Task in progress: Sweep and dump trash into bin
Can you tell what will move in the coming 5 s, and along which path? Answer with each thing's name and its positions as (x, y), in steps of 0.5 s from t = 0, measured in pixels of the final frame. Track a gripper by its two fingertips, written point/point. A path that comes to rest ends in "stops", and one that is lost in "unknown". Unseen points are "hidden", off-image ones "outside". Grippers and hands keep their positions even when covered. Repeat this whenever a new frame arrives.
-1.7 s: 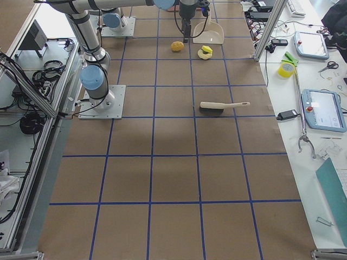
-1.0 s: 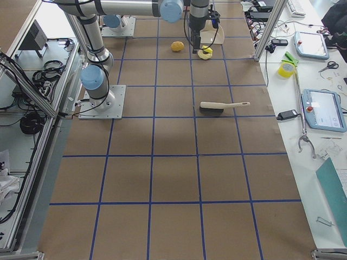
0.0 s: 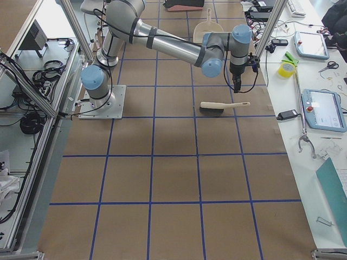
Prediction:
cream hand brush with dark bristles: (220, 107) (220, 107) (220, 107) (220, 107) (220, 107) (220, 107) (221, 106) (221, 103) (222, 101) (217, 90) (210, 75)
robot's left gripper: outside (190, 2)/(201, 4) (196, 8)/(207, 9) (203, 14)/(214, 15) (206, 16)/(216, 18) (205, 17)/(215, 18) (208, 18)/(212, 18) (208, 13)/(212, 14) (208, 15)/(213, 15) stops
robot's right gripper: (234, 81)/(235, 93) (242, 96)/(243, 108) (241, 100)/(242, 112) (239, 103)/(239, 113) (239, 105)/(239, 112) (237, 104)/(238, 112) (236, 104)/(236, 111) (236, 106)/(237, 110) (238, 102)/(238, 106) (238, 84)/(238, 87) (229, 67)/(229, 70)

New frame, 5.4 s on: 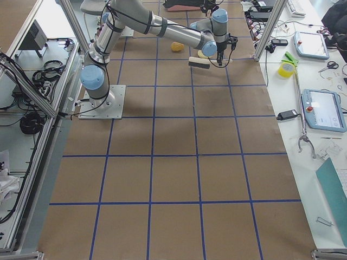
cream hand brush with dark bristles: (205, 63) (205, 61) (206, 57) (208, 51) (209, 46) (209, 40) (208, 38) (205, 40) (192, 48) (183, 53) (180, 52)
beige dustpan: (209, 32) (209, 32) (209, 32) (209, 32) (209, 32) (209, 32) (209, 33) (209, 33) (203, 31) (198, 31) (192, 31)
pale yellow curved scrap: (204, 55) (204, 54) (204, 54) hidden hidden hidden (216, 39) (215, 39) (209, 38) (206, 37) hidden
robot's left gripper: (206, 16)/(210, 16) (206, 17)/(210, 16) (206, 17)/(210, 16) (206, 16)/(210, 16) (206, 17)/(210, 16) (206, 17)/(210, 16) (206, 17)/(210, 16) (206, 18)/(210, 18) (202, 18)/(206, 18) (195, 15)/(199, 15) (189, 15)/(193, 15)
robot's right gripper: (221, 63)/(220, 66) (219, 60)/(219, 63) (220, 59)/(219, 62) (222, 54)/(221, 57) (224, 47)/(223, 50) (223, 38)/(222, 41) (221, 35)/(221, 38) (220, 41)/(219, 43) (206, 52)/(205, 54) (195, 51)/(194, 54) (190, 52)/(189, 55)

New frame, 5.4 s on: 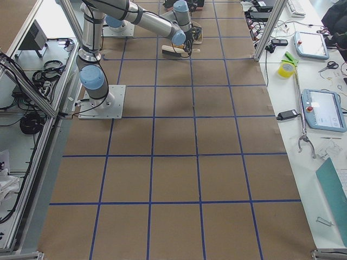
cream hand brush with dark bristles: (177, 51) (181, 48) (185, 44) (187, 42) (186, 42) (185, 42) (185, 43) (188, 49) (197, 64) (206, 79) (213, 91)
beige dustpan: (188, 32) (187, 33) (186, 34) (185, 35) (184, 35) (184, 35) (184, 35) (185, 32) (190, 23) (195, 15) (199, 9)
orange bread-like lump: (177, 45) (178, 42) (178, 39) (178, 37) (178, 37) (178, 36) (178, 37) (179, 34) (184, 25) (188, 16) (191, 10)
yellow sponge piece: hidden hidden hidden hidden hidden hidden (191, 36) (193, 33) (199, 24) (204, 16) (208, 10)
pale yellow curved scrap: hidden hidden hidden hidden hidden hidden (189, 37) (191, 35) (195, 27) (200, 19) (203, 14)
robot's left gripper: (187, 17)/(191, 16) (186, 18)/(190, 17) (185, 20)/(189, 20) (184, 21)/(188, 21) (184, 21)/(188, 21) (184, 21)/(188, 21) (183, 21)/(187, 21) (183, 21)/(187, 21) (184, 21)/(188, 21) (190, 12)/(195, 12) outside
robot's right gripper: (191, 53)/(190, 55) (193, 51)/(192, 53) (197, 47)/(196, 50) (201, 41)/(199, 44) (200, 42)/(198, 44) (199, 44)/(198, 46) (198, 44)/(197, 47) (201, 47)/(200, 49) (209, 55)/(209, 58) (223, 73)/(223, 76) (231, 93)/(231, 97)

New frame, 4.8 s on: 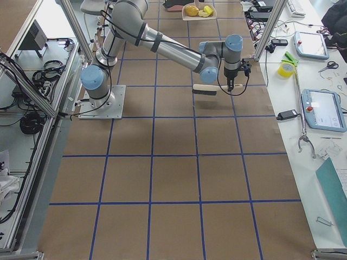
cream hand brush with dark bristles: (213, 89) (214, 96) (215, 102) (215, 106) (215, 107) stops
robot's left gripper: (194, 2)/(198, 2) outside outside outside outside outside outside outside outside outside outside
robot's right gripper: (229, 88)/(229, 91) (232, 100)/(233, 103) (231, 104)/(232, 107) (231, 104)/(231, 108) (230, 105)/(230, 108) (229, 102)/(230, 110) (228, 93)/(230, 106) (219, 61)/(221, 72) (199, 34)/(201, 45) (187, 29)/(188, 40) (187, 31)/(188, 42)

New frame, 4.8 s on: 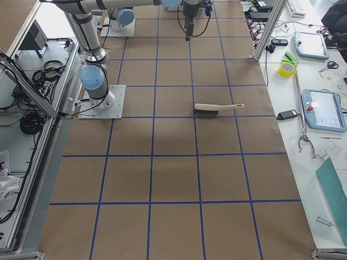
robot's left gripper: outside outside outside outside outside outside outside (204, 8)/(208, 8) (205, 15)/(209, 15) (206, 17)/(210, 17) (207, 18)/(211, 18)

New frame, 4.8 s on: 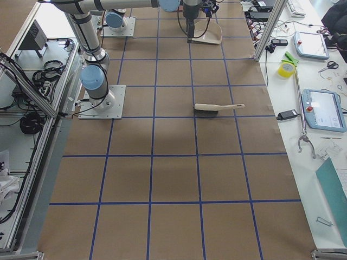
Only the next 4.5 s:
robot's left gripper: (207, 17)/(211, 18) (207, 18)/(210, 18) (207, 18)/(210, 18) (206, 17)/(212, 17) (205, 11)/(216, 11) outside/(214, 1) outside outside outside outside

